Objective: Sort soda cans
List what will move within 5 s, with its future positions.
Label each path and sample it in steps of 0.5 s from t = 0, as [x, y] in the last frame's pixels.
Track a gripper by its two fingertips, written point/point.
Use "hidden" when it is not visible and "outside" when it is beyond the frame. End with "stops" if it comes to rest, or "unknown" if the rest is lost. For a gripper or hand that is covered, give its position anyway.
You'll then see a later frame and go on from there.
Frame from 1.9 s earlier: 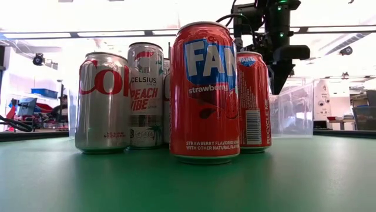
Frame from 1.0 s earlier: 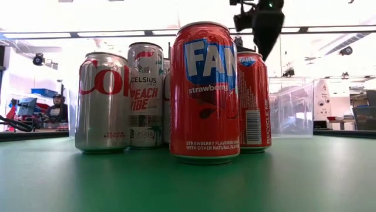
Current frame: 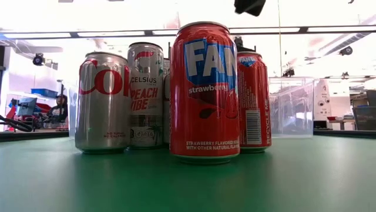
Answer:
white slim Celsius can: hidden hidden hidden hidden hidden hidden hidden hidden [228, 45] [239, 27] [264, 50]
right gripper: [256, 15]/[238, 13] [235, 21]/[223, 19] [221, 31]/[210, 24] [224, 43]/[209, 31] [227, 50]/[210, 43] [227, 55]/[212, 49] [228, 54]/[214, 49] [227, 40]/[215, 35] [227, 29]/[216, 24] outside [263, 33]/[270, 28]

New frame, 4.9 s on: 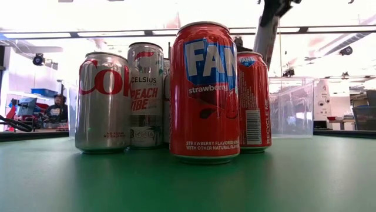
white slim Celsius can: [264, 42] [262, 82] hidden hidden hidden hidden hidden hidden hidden hidden hidden
left gripper: outside outside outside outside outside outside outside [146, 0]/[145, 2] [140, 11]/[139, 14] [138, 17]/[136, 21] [140, 15]/[137, 19]
right gripper: [263, 25]/[272, 20] [267, 65]/[261, 60] [261, 91]/[252, 86] [260, 94]/[251, 89] [261, 91]/[249, 86] [266, 75]/[252, 70] [257, 52]/[247, 47] [225, 31]/[221, 16] [203, 32]/[192, 20] [196, 26]/[188, 21] [204, 31]/[187, 24]

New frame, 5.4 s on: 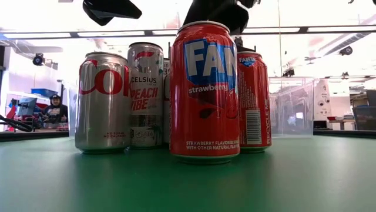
white slim Celsius can: hidden hidden [209, 15] [232, 14] [264, 46] [268, 81] hidden hidden hidden hidden hidden
left gripper: [141, 13]/[138, 18] [143, 10]/[141, 14] outside outside outside outside outside outside outside outside [155, 30]/[149, 45]
right gripper: [214, 50]/[179, 38] [217, 57]/[186, 37] outside outside [280, 38]/[262, 40] [276, 66]/[262, 62] [273, 81]/[261, 75] [271, 91]/[259, 85] [266, 81]/[252, 74] [259, 69]/[246, 64] [252, 58]/[239, 53]

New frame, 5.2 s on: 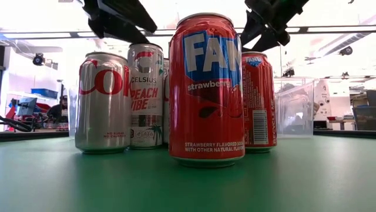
white slim Celsius can: [145, 96] [146, 96] [149, 96] [150, 95] [148, 95] [145, 93] [179, 18] [225, 0] [297, 28] [319, 71] [304, 94]
silver Diet Coke can: [103, 103] [103, 103] [103, 103] [103, 103] [103, 103] [100, 102] [92, 102] stops
left gripper: [155, 30]/[149, 45] [153, 43]/[145, 52] [158, 49]/[147, 57] [159, 52]/[148, 58] [155, 55]/[145, 60] [150, 54]/[142, 57] outside outside outside [330, 25]/[311, 41] [318, 62]/[297, 68]
right gripper: [249, 53]/[236, 49] [249, 53]/[236, 49] [249, 53]/[236, 49] [249, 53]/[236, 49] [249, 53]/[236, 49] [247, 47]/[237, 35] [260, 9]/[258, 6] [301, 46]/[309, 21] [331, 45]/[334, 30] [365, 45]/[363, 41] [342, 62]/[348, 31]

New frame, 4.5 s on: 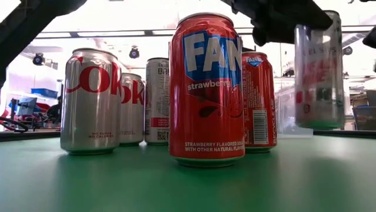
white slim Celsius can: [319, 71] [304, 94] [300, 92] [289, 94] [289, 94] [284, 95] [279, 65] [274, 35] [274, 62] [274, 90] [275, 102]
left gripper: [330, 25]/[311, 41] [318, 62]/[297, 68] [295, 29]/[283, 50] [249, 10]/[238, 5] outside [195, 0]/[193, 2] [192, 0]/[190, 4] stops
right gripper: [365, 45]/[363, 41] [342, 62]/[348, 31] [314, 57]/[320, 43] [298, 50]/[301, 40] [300, 54]/[283, 45] [288, 64]/[269, 60] [285, 40]/[266, 39] [282, 16]/[263, 17] [282, 46]/[265, 44] [281, 75]/[267, 71] [281, 88]/[268, 82]

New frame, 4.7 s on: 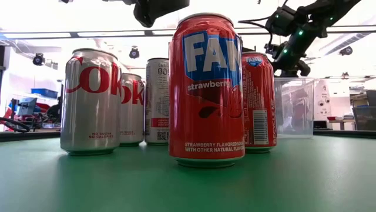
white slim Celsius can: [274, 101] [275, 102] [275, 104] [273, 111] stops
white slim Celsius can: [160, 102] [160, 102] [160, 102] [160, 102] [160, 102] [160, 102] [160, 102] [160, 99] [163, 72] [185, 23] [230, 18]
left gripper: [189, 0]/[189, 5] [189, 1]/[188, 6] [188, 2]/[188, 7] [188, 1]/[188, 7] [179, 9]/[179, 18] [161, 31]/[162, 48] [162, 54]/[160, 65] [167, 76]/[158, 78] [171, 53]/[160, 56] outside [256, 0]/[234, 7]
right gripper: [281, 87]/[268, 82] [281, 88]/[268, 83] [281, 88]/[268, 83] [280, 84]/[265, 77] [269, 68]/[260, 59] [259, 53]/[251, 44] [259, 51]/[256, 40] [260, 53]/[257, 42] [258, 45]/[255, 31] [275, 42]/[275, 34] [306, 67]/[303, 64]

